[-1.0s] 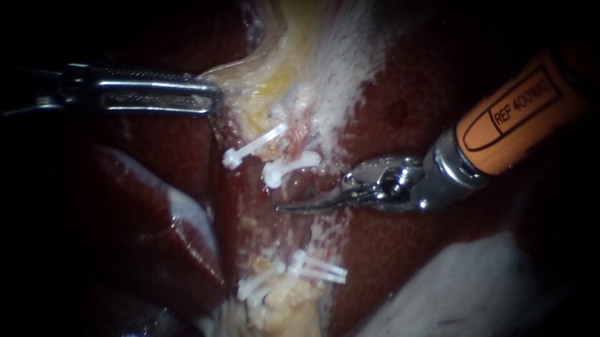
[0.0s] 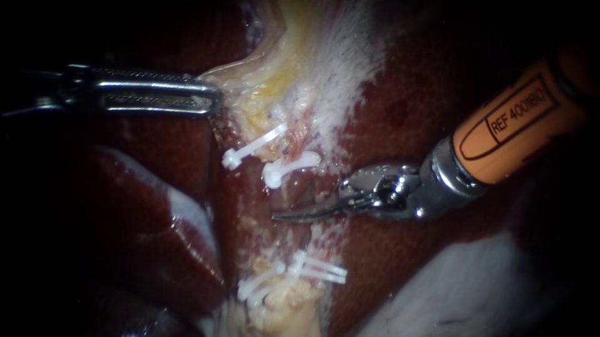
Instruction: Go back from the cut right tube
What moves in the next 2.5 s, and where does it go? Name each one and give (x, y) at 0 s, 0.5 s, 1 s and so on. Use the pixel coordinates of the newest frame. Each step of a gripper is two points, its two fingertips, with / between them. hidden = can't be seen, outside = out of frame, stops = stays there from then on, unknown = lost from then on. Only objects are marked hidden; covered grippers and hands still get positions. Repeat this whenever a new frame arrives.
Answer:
right gripper: (271, 216)/(272, 219) (275, 213)/(280, 229) (291, 197)/(302, 231) (326, 178)/(346, 222) (350, 155)/(373, 203) (359, 155)/(382, 204)

